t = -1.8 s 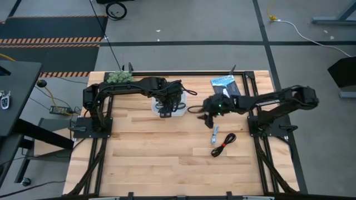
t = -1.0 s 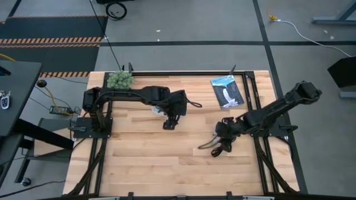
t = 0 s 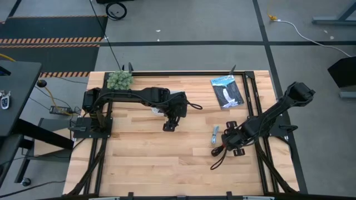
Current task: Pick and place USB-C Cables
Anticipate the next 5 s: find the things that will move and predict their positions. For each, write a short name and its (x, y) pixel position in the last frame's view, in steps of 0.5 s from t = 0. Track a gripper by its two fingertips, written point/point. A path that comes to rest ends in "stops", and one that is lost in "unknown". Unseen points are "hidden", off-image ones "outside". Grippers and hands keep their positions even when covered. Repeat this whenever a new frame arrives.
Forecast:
black cable with red tie: (224, 145) (222, 142) (206, 138) (199, 134) (198, 132) (197, 130) (195, 128) (195, 128) (195, 129) (193, 122) (185, 106)
robot's left gripper: (181, 114)/(178, 125) (181, 114)/(179, 125) (186, 120)/(182, 131) (190, 118)/(186, 129) (186, 116)/(182, 127) (193, 120)/(190, 131) (196, 121)/(192, 132) (197, 118)/(191, 127) (193, 120)/(191, 122) (186, 121)/(185, 123) (182, 104)/(181, 107)
robot's right gripper: (230, 144)/(229, 138) (230, 142)/(230, 141) (212, 142)/(212, 142) (203, 136)/(203, 136) (202, 140)/(202, 140) (199, 134)/(199, 133) (198, 132)/(198, 131) (194, 128)/(194, 128) (194, 130)/(194, 129) (196, 125)/(197, 123) (202, 109)/(203, 106)

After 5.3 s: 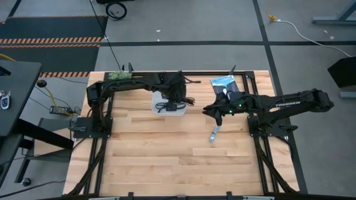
black cable with red tie: (181, 99) (173, 96) stops
light blue bundled cable: (214, 133) (214, 133) (214, 133) (214, 133) (214, 133) (214, 133) hidden hidden hidden (197, 130) (196, 129)
robot's left gripper: (180, 98)/(180, 101) (173, 94)/(173, 97) (174, 97)/(174, 100) (172, 91)/(173, 99) (177, 103)/(176, 112) (176, 110)/(174, 118) (175, 112)/(173, 120) (175, 112)/(173, 120) (175, 115)/(173, 123) (178, 116)/(176, 125) (186, 118)/(184, 129)
robot's right gripper: (203, 112)/(204, 109) (203, 113)/(204, 110) (203, 113)/(204, 110) (204, 114)/(205, 111) (211, 122)/(213, 118) (216, 137)/(216, 132) (217, 135)/(214, 129) (217, 135)/(214, 130) (215, 134)/(215, 134) (196, 131)/(196, 131) (189, 127)/(189, 127)

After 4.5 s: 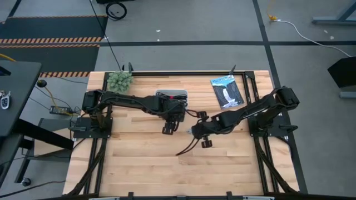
light blue bundled cable: (197, 130) (196, 129) (196, 128) (195, 127) (195, 127) (180, 116) hidden (174, 97) stops
robot's left gripper: (178, 116)/(176, 125) (186, 118)/(184, 129) (193, 119)/(191, 129) (196, 119)/(194, 128) (196, 122)/(195, 126) (186, 113)/(186, 116) (172, 99)/(172, 103) (178, 91)/(179, 94) (175, 92)/(176, 95) (169, 89)/(170, 98) (171, 90)/(172, 97)
robot's right gripper: (196, 131)/(196, 131) (189, 127)/(189, 127) (193, 126)/(193, 126) (193, 126)/(193, 125) (193, 127)/(193, 125) (199, 125)/(199, 119) (216, 107)/(217, 101) (220, 108)/(220, 102) (220, 110)/(220, 104) stops

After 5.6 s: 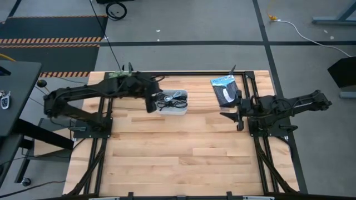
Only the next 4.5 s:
robot's left gripper: (164, 89)/(165, 95) (154, 97)/(155, 102) (143, 97)/(145, 102) (141, 101)/(142, 106) stops

